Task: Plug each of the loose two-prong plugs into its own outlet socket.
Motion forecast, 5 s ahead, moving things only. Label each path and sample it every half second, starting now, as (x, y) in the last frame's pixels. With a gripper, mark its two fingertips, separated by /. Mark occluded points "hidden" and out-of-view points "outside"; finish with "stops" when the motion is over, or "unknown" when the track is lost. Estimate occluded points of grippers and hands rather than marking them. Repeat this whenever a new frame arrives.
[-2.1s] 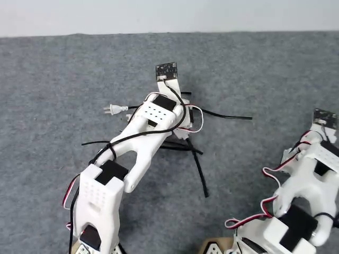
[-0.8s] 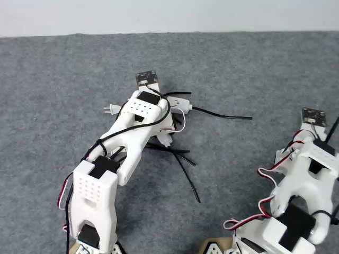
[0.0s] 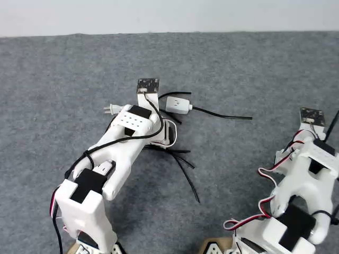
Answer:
white outlet socket with black cord: (174, 155) (166, 165) (179, 158) (188, 165) (200, 174) (200, 176) (197, 177) (179, 172) (171, 170) stops
white two-prong plug with black cord: (155, 147) (149, 153) (145, 157) stops
left gripper: (151, 134)/(167, 128) (160, 138)/(176, 139) (171, 129)/(187, 132) (178, 138)/(195, 138) (189, 147)/(206, 146) (191, 149)/(208, 150) (191, 148)/(208, 153) (175, 145)/(194, 150) (176, 150)/(195, 157) (114, 160)/(132, 160) (54, 164)/(69, 157)
right gripper: (287, 166)/(300, 168) (287, 166)/(300, 168) (287, 166)/(300, 168) (287, 166)/(300, 168) (288, 167)/(302, 170) (289, 167)/(302, 170) (289, 167)/(302, 170) (288, 168)/(301, 171) (286, 168)/(299, 171) (260, 150)/(274, 151) (219, 136)/(233, 136)

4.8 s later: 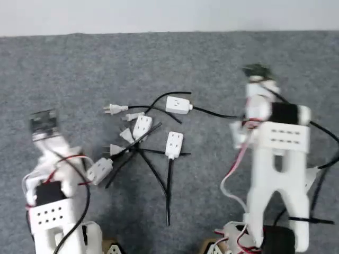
white outlet socket with black cord: (133, 152) (133, 152) (133, 152) (133, 152) (133, 152) (133, 151) (135, 151) (138, 150) (147, 150) (162, 152) (163, 152)
white outlet socket with black cord: (118, 155) (118, 155) (118, 155) (118, 155) (118, 155) (118, 156) (119, 156) (119, 155) (120, 160) (123, 170) (126, 173)
white two-prong plug with black cord: (145, 158) (145, 158) (145, 158) (145, 158) (145, 158) hidden hidden (145, 158) (152, 150) (189, 151) (240, 167)
left gripper: (66, 167)/(82, 160) (37, 160)/(50, 152) (22, 160)/(33, 152) (19, 164)/(26, 156) stops
right gripper: (241, 137)/(255, 137) (185, 135)/(200, 136) (149, 139)/(163, 136) (129, 146)/(143, 135) (121, 146)/(134, 134) (114, 149)/(126, 134) (116, 145)/(130, 132) (124, 141)/(134, 131) (133, 130)/(142, 122) (176, 124)/(185, 118) (233, 137)/(243, 135)

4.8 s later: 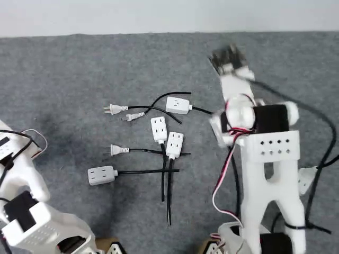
white two-prong plug with black cord: (234, 164) (250, 170) (256, 173) (254, 174) (254, 175) (254, 174) (254, 173) (242, 171) (229, 162) (228, 148) (227, 158)
right gripper: (225, 133)/(235, 130) (246, 143)/(255, 143) (259, 149)/(267, 146) (268, 152)/(272, 143) (269, 155)/(268, 140) (264, 153)/(260, 139) (259, 150)/(256, 140) (252, 149)/(249, 140) (248, 148)/(246, 138) (254, 151)/(260, 141) (253, 164)/(263, 153)

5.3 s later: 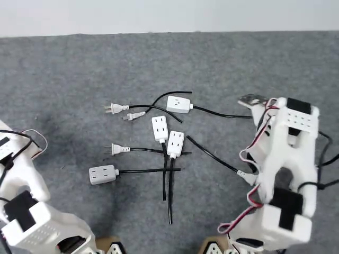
white two-prong plug with black cord: (226, 165) (226, 165) (226, 165) (226, 165) (226, 165) (226, 166) (225, 158) (215, 124) (174, 123) hidden (188, 124)
left gripper: (19, 164)/(26, 156) (19, 164)/(27, 156) (19, 164)/(27, 156) (20, 163)/(28, 155) (21, 163)/(29, 155) (21, 163)/(29, 155) (35, 159)/(43, 153) (98, 135)/(109, 138) (129, 140)/(136, 148) (126, 156)/(132, 164) (106, 153)/(115, 157)
right gripper: (253, 172)/(265, 160) (251, 176)/(261, 164) (249, 180)/(258, 168) (247, 183)/(255, 171) (247, 184)/(254, 174) (247, 185)/(253, 176) (244, 180)/(251, 172) (226, 164)/(237, 158) (180, 156)/(191, 151) (179, 152)/(190, 148) (178, 147)/(189, 145)

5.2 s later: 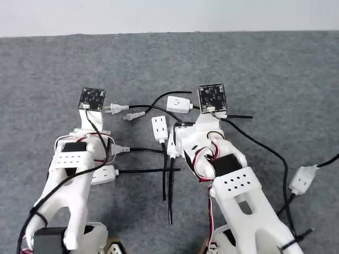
white outlet socket with black cord: (172, 169) (172, 169) (172, 170) (172, 171) (172, 172) (171, 173) (171, 173) (183, 170) (217, 172) (245, 174) (245, 174)
white two-prong plug with black cord: (188, 124) hidden hidden (177, 126) (177, 118) (177, 112) (178, 107) (196, 103) (239, 111) (274, 117) (274, 119)
left gripper: (94, 150)/(104, 151) (95, 151)/(106, 152) (95, 151)/(106, 152) (95, 151)/(106, 152) (96, 151)/(106, 153) (96, 151)/(106, 153) (95, 152)/(105, 153) (95, 152)/(105, 153) (90, 151)/(100, 151) (78, 151)/(88, 149) (37, 152)/(46, 146)
right gripper: (177, 144)/(188, 143) (173, 144)/(183, 143) (173, 143)/(183, 142) (170, 144)/(180, 141) (168, 143)/(179, 140) (165, 141)/(176, 140) (164, 138)/(175, 138) (180, 134)/(190, 135) (218, 136)/(228, 138) (235, 139)/(245, 141) (168, 151)/(178, 142)

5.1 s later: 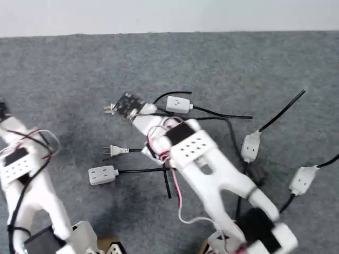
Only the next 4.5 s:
white outlet socket with black cord: (160, 151) (160, 151) (160, 150) (177, 139) stops
white two-prong plug with black cord: (274, 120) (274, 120) (274, 120) (274, 120) (274, 120) (274, 120) (275, 121) (278, 124) (281, 127) (283, 129)
white two-prong plug with black cord: (142, 151) (142, 151) (143, 151) (204, 126) (264, 156) (289, 175) (290, 178) hidden hidden hidden
left gripper: (29, 152)/(38, 145) (21, 158)/(29, 150) stops
right gripper: (155, 153)/(164, 143) (150, 158)/(158, 147) (149, 154)/(152, 149) (193, 125)/(197, 121) (253, 153)/(257, 149) (281, 175)/(285, 171) (280, 174)/(285, 170) (272, 164)/(278, 159) (263, 155)/(272, 149) (258, 149)/(268, 142)

